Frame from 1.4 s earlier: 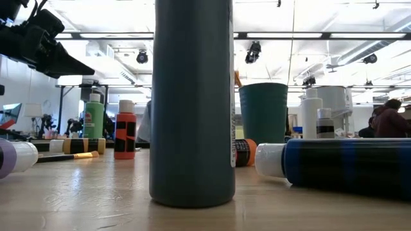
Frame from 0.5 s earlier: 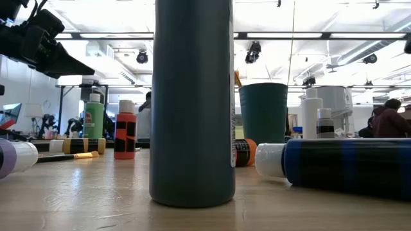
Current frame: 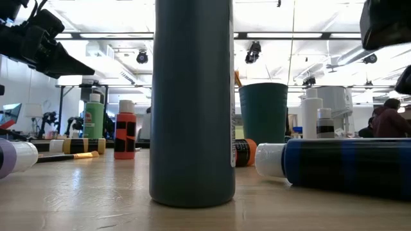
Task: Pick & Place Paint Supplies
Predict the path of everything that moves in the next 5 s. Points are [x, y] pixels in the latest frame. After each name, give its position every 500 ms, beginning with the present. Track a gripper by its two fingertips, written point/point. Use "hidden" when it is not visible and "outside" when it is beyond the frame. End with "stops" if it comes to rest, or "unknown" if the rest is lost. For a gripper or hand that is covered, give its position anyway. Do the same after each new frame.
thin black-handled paintbrush: hidden hidden hidden hidden hidden hidden [314, 1] [261, 2] [254, 30] [253, 57] [252, 84]
robot's right gripper: outside outside outside outside [385, 64]/[385, 65] outside outside outside [238, 4]/[238, 5] [231, 26]/[231, 26] [231, 54]/[231, 54]

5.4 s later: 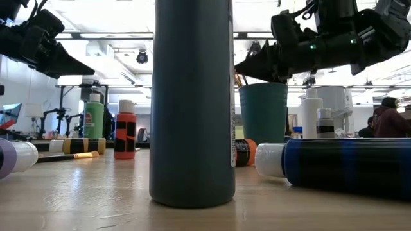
robot's right gripper: [231, 70]/[231, 70] [231, 74]/[232, 75] [234, 43]/[236, 50] [264, 13]/[269, 20] [330, 40]/[335, 44] [315, 79]/[326, 83] [308, 88]/[322, 93] [311, 89]/[324, 91] [308, 91]/[321, 92] [303, 94]/[317, 95] [302, 97]/[314, 98]

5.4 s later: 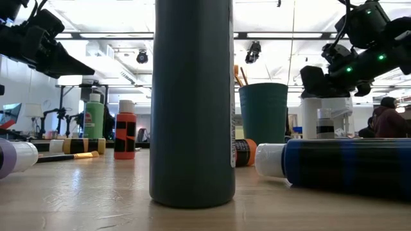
white paint bottle: [312, 119] [312, 119] [310, 118] [297, 103] [273, 92] [249, 91] [243, 98] [241, 107] [240, 117] [239, 120] [238, 122]
robot's right gripper: [301, 96]/[313, 97] [301, 98]/[310, 99] [301, 98]/[307, 98] [288, 78]/[294, 79] [265, 67]/[269, 68] [241, 66]/[244, 68] [226, 78]/[228, 80] [228, 93]/[231, 95] [228, 103]/[231, 105] stops

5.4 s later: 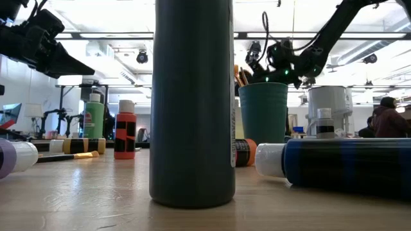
robot's right gripper: [227, 91]/[234, 94] [241, 34]/[245, 39] [276, 14]/[279, 20] [300, 4]/[299, 6] outside [303, 25]/[303, 25] [335, 13]/[335, 13] [396, 4]/[385, 20] outside outside outside

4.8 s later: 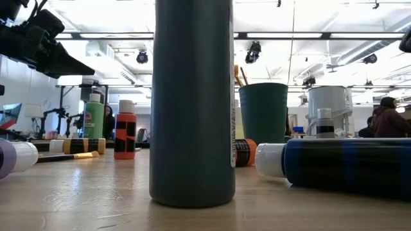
black-handled paintbrush: hidden hidden hidden hidden hidden hidden [339, 4] [296, 7] [263, 15] [260, 39] [256, 63]
robot's right gripper: outside outside outside outside outside [400, 62]/[400, 62] outside outside outside [241, 10]/[241, 10] [241, 27]/[241, 27]

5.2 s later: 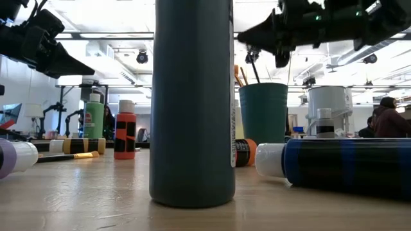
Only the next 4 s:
black-handled paintbrush: [255, 71] [252, 93] [253, 104] [253, 108] stops
robot's right gripper: [236, 38]/[236, 39] [229, 65]/[230, 65] [233, 75]/[233, 75] [234, 76]/[234, 76] [234, 58]/[235, 65] outside outside outside [326, 14]/[328, 17]

